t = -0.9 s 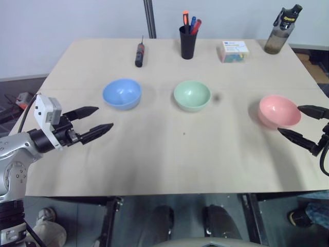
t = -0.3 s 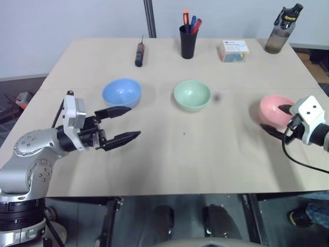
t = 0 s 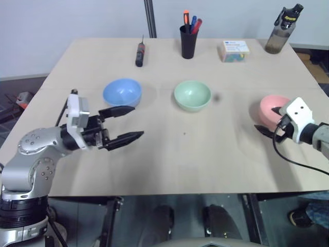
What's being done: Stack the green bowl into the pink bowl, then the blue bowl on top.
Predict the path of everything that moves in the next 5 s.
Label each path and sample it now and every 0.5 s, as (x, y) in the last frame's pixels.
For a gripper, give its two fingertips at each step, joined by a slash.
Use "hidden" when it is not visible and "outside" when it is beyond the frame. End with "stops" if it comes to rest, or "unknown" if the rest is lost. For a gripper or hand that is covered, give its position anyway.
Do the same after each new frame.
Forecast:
pink bowl: (279, 112) (258, 106) (223, 113) (213, 120) (203, 127) (201, 129) (200, 129) (199, 129) (199, 128) (204, 126) (203, 127)
green bowl: (192, 96) (190, 95) (191, 95) (193, 95) (195, 95) (197, 92) (196, 89) (200, 93) (208, 114) (207, 121) (204, 123)
left gripper: (135, 108)/(144, 132) (141, 110)/(149, 135) (144, 107)/(152, 132) (148, 99)/(155, 124) (152, 90)/(157, 116) (169, 89)/(171, 109) (178, 96)/(180, 109) (187, 109)/(189, 116) (193, 128)/(193, 133) (191, 97)/(185, 114) (163, 97)/(159, 110)
right gripper: (271, 109)/(254, 125) (249, 113)/(240, 121) (221, 118)/(214, 125) (224, 107)/(214, 121) (228, 95)/(213, 116) (243, 98)/(226, 119) (251, 103)/(233, 124) (258, 111)/(239, 131) (277, 123)/(256, 150) (264, 120)/(247, 148) (253, 119)/(239, 147)

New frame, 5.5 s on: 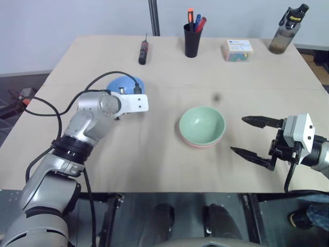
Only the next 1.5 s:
blue bowl: (125, 92) (144, 84) (194, 97) (199, 117)
left gripper: (135, 96)/(133, 107) (148, 95)/(146, 102) (186, 114)/(186, 120) (194, 106)/(192, 124)
right gripper: (242, 118)/(230, 147) (243, 119)/(232, 147) (254, 125)/(238, 152) (252, 121)/(237, 146)

